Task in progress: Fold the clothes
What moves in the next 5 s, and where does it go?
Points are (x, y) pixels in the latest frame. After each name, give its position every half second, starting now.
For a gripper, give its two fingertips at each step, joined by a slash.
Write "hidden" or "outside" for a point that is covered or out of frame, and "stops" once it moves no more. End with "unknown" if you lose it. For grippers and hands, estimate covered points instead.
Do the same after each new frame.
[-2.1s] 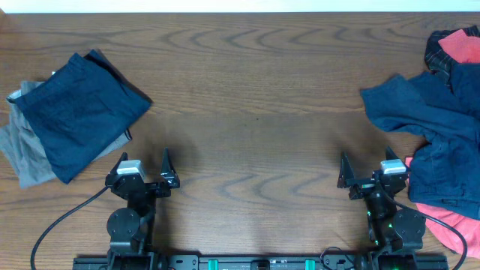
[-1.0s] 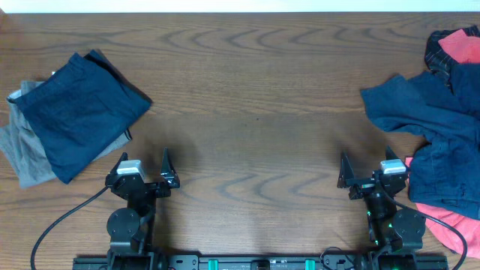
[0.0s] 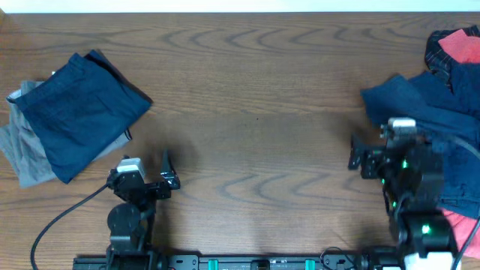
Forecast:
navy blue shorts: (440, 135) (440, 135) (440, 135) (441, 133) (443, 125) (443, 122) (414, 117) (377, 103) (365, 96) stops
robot's left gripper: (129, 157)/(167, 152) (126, 151)/(165, 143) (141, 139)/(178, 132) (141, 139)/(178, 133) (142, 139)/(179, 133) (142, 139)/(179, 133) (142, 139)/(179, 133) (142, 139)/(179, 133) (146, 131)/(180, 120) (213, 110)/(242, 105) (246, 112)/(272, 108)
robot's right gripper: (353, 136)/(395, 135) (370, 117)/(406, 116) (402, 139)/(436, 141) (429, 143)/(435, 144) outside outside (380, 90)/(380, 90) (327, 67)/(336, 67) (379, 116)/(404, 120) (385, 128)/(419, 138) (383, 133)/(418, 143)

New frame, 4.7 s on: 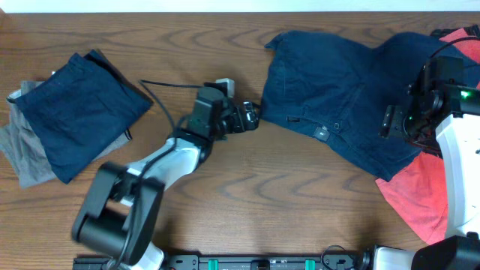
navy blue shorts: (365, 96) (365, 96) (364, 97) (298, 99) (232, 100) (232, 100) (230, 102) (229, 108) (229, 114) (234, 114) (262, 89)
robot's left gripper: (234, 110)/(262, 108) (255, 108)/(278, 104) (265, 117)/(265, 117) (169, 86)/(181, 78) (174, 176)/(200, 153) (213, 194)/(233, 165) (213, 181)/(213, 180) (196, 200)/(197, 199) (194, 201)/(194, 201) (192, 196)/(192, 196) (189, 104)/(190, 103)
robot's right gripper: (384, 131)/(418, 141) (383, 133)/(418, 143) (383, 132)/(418, 142) (381, 132)/(419, 143) (368, 125)/(404, 137) (356, 128)/(390, 140) (356, 128)/(390, 140) (326, 153)/(356, 164) (325, 155)/(346, 167) (334, 165)/(334, 165) (391, 86)/(391, 86)

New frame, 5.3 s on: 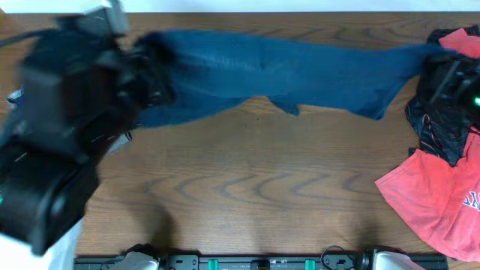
navy blue shorts: (279, 73) (279, 84) (296, 36) (306, 32) (282, 87) (270, 131) (265, 154) (265, 154) (265, 154) (264, 147) (258, 120)
robot's left gripper: (154, 48)/(155, 47) (163, 22)/(165, 22) outside (188, 10)/(189, 9) (201, 143)/(202, 142) (203, 211)/(204, 211) (199, 218)/(200, 217) (201, 213)/(202, 212) (201, 212)/(202, 212) (210, 199)/(211, 199) (209, 174)/(210, 174)
robot's right gripper: (433, 59)/(433, 59) (455, 30)/(455, 30) outside (445, 12)/(445, 12) (400, 126)/(400, 126) (422, 145)/(422, 145) (426, 148)/(432, 151) (354, 188)/(375, 198) (335, 222)/(354, 235) (333, 221)/(333, 221) (343, 149)/(357, 158)

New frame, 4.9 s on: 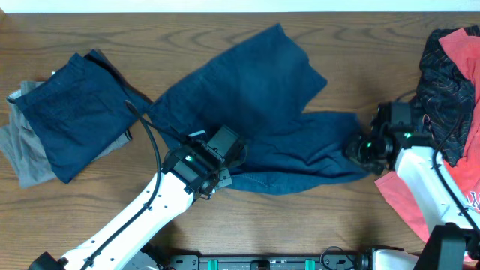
navy blue shorts: (258, 120) (257, 120) (256, 121) (262, 123) (268, 119) (272, 110) (265, 107) (257, 104) (252, 102) (255, 106) (265, 111)
robot's left gripper: (208, 177)/(209, 177) (208, 174)/(209, 174) (205, 177)/(206, 177) (209, 192)/(210, 192) (236, 210)/(237, 210) (201, 150)/(202, 149) (174, 126)/(174, 125) (157, 113)/(169, 91) (159, 145)/(177, 121) (161, 146)/(183, 123) (177, 140)/(200, 123)
robot's right gripper: (344, 150)/(352, 156) (344, 180)/(360, 191) (340, 176)/(346, 183) (353, 186)/(353, 186) (391, 132)/(391, 132) (353, 89)/(353, 89) (312, 53)/(312, 53) (284, 52)/(315, 55) (302, 93)/(313, 94) (327, 133)/(334, 135) (340, 123)/(354, 127)

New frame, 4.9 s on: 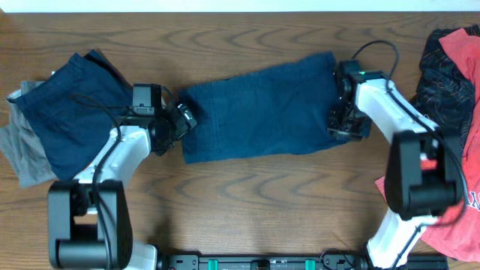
navy blue shorts: (264, 111) (268, 111) (251, 122) (235, 139) (237, 145) (244, 142) (251, 143) (254, 145) (253, 149) (251, 153) (258, 156)
robot's left gripper: (172, 139)/(196, 120) (196, 138)/(197, 138) (188, 142)/(189, 141) (190, 128)/(190, 128) (189, 128)/(190, 127) (209, 123)/(209, 123) (267, 124)/(268, 124) (238, 101)/(248, 98) (216, 97)/(230, 93) (204, 130)/(218, 127) (202, 171)/(217, 167)
robot's right gripper: (339, 133)/(351, 136) (327, 109)/(335, 110) (272, 139)/(272, 139) (207, 174)/(207, 174) (266, 127)/(267, 127) (295, 149)/(295, 149) (295, 150)/(295, 150) (316, 124)/(319, 124) (276, 131)/(279, 131) (271, 167)/(272, 166) (296, 131)/(302, 131)

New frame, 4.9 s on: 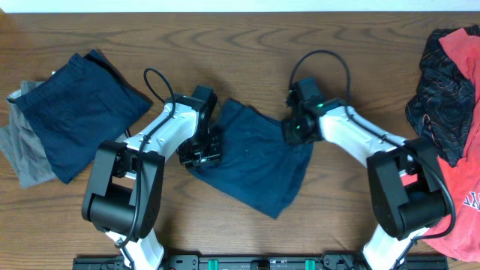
navy blue shorts: (255, 157) (271, 154) (271, 154) (207, 131) (143, 107) (91, 89) (90, 92) (88, 95) stops
robot's left gripper: (201, 169)/(215, 166) (199, 125)/(232, 122) (225, 131)/(253, 131) (248, 140)/(248, 140) (137, 77)/(138, 76) (48, 101)/(49, 100) (25, 129)/(48, 100) (123, 96)/(153, 83) (156, 164)/(192, 158) (133, 161)/(173, 156) (122, 174)/(164, 169)
robot's right gripper: (291, 135)/(296, 135) (299, 131)/(310, 130) (298, 132)/(311, 130) (304, 137)/(317, 136) (328, 105)/(345, 105) (329, 110)/(346, 111) (325, 111)/(350, 111) (314, 104)/(348, 106) (337, 139)/(372, 150) (350, 134)/(391, 138) (352, 183)/(393, 187)

